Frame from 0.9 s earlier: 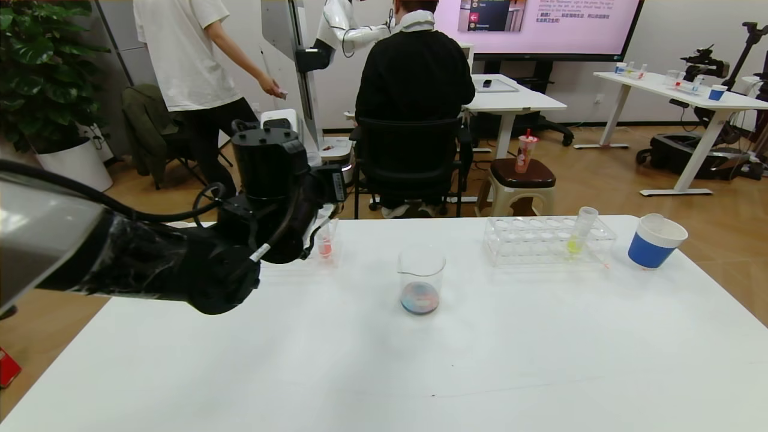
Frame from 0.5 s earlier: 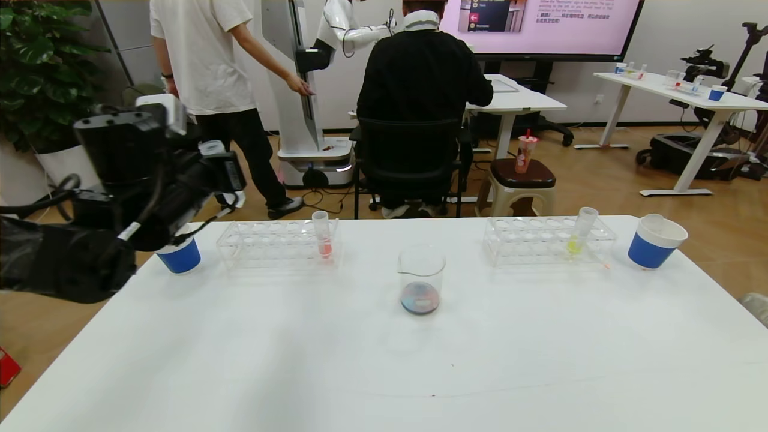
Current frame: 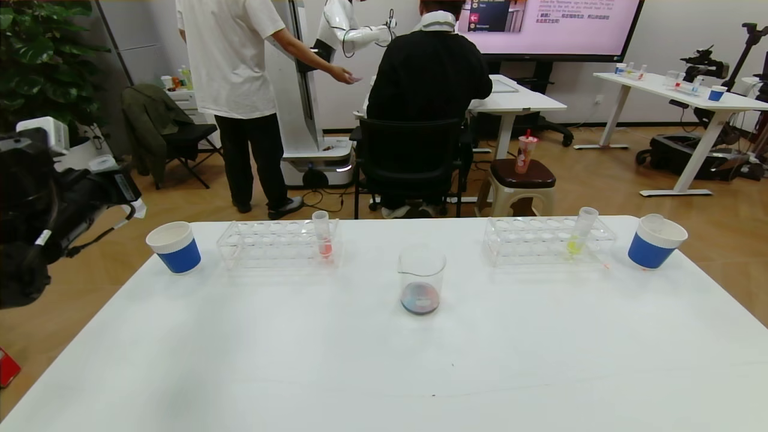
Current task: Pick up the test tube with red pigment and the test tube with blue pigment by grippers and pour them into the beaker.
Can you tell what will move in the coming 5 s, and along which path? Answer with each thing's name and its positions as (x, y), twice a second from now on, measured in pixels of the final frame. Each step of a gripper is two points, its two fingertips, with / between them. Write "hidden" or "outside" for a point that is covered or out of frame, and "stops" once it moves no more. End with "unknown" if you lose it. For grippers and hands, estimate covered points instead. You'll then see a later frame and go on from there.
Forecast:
clear test tube: (121, 187) (137, 208) (153, 228) (166, 241) (172, 245) hidden hidden hidden hidden hidden hidden
robot's left gripper: (116, 173)/(133, 170) (136, 194)/(151, 190) (153, 217)/(167, 214) (159, 225)/(173, 222) (138, 225)/(190, 214) (176, 181)/(227, 175) (205, 136)/(262, 136) (98, 99)/(185, 107) outside/(22, 175) outside outside

